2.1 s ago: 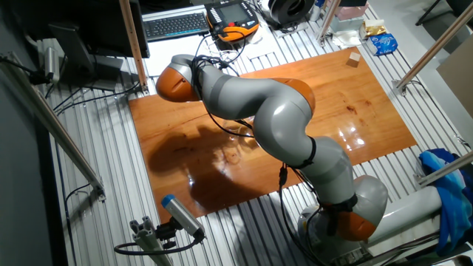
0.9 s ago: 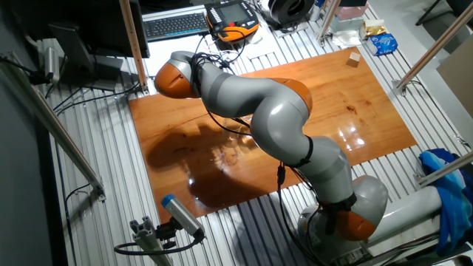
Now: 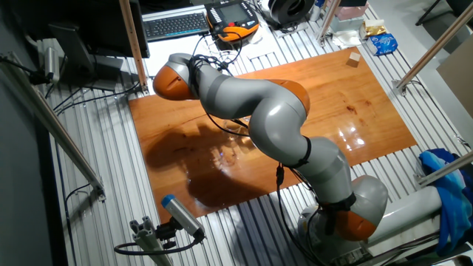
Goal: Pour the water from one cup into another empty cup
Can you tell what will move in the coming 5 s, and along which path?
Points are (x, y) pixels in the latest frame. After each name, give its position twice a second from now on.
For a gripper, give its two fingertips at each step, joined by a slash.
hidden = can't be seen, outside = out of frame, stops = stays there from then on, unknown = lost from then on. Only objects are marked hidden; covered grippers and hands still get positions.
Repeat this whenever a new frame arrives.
clear plastic measuring cup: (245, 119) (245, 119) (244, 119) (244, 120) (244, 120) (247, 118) (251, 117) (255, 114) (259, 112) (262, 110) (266, 109)

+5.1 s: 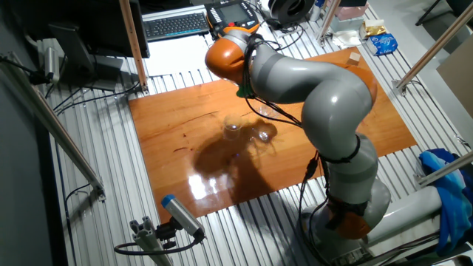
clear plastic measuring cup: (267, 109) (271, 108) (276, 107) (279, 108) (279, 109) (278, 110) (276, 112) (271, 116) (269, 118) stops
gripper: (262, 97)/(266, 96) (265, 98)/(269, 96) (270, 97)/(273, 96) (272, 98)/(276, 97) (272, 99)/(276, 98) (270, 101)/(274, 99) (268, 103)/(272, 101) (263, 107)/(267, 106) (259, 110)/(263, 108) stops

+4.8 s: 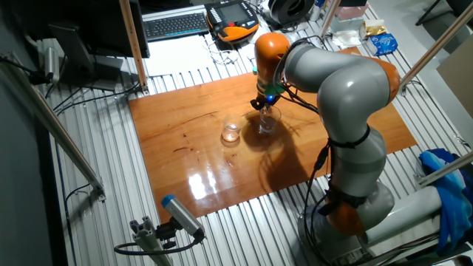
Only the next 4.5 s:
gripper: (260, 111)/(264, 110) (261, 110)/(264, 109) (261, 110)/(265, 109) (261, 110)/(264, 109) (261, 111)/(264, 109) (260, 111)/(265, 109) (260, 109)/(266, 108) (262, 106)/(267, 104) (264, 103)/(270, 101) (272, 95)/(272, 95)

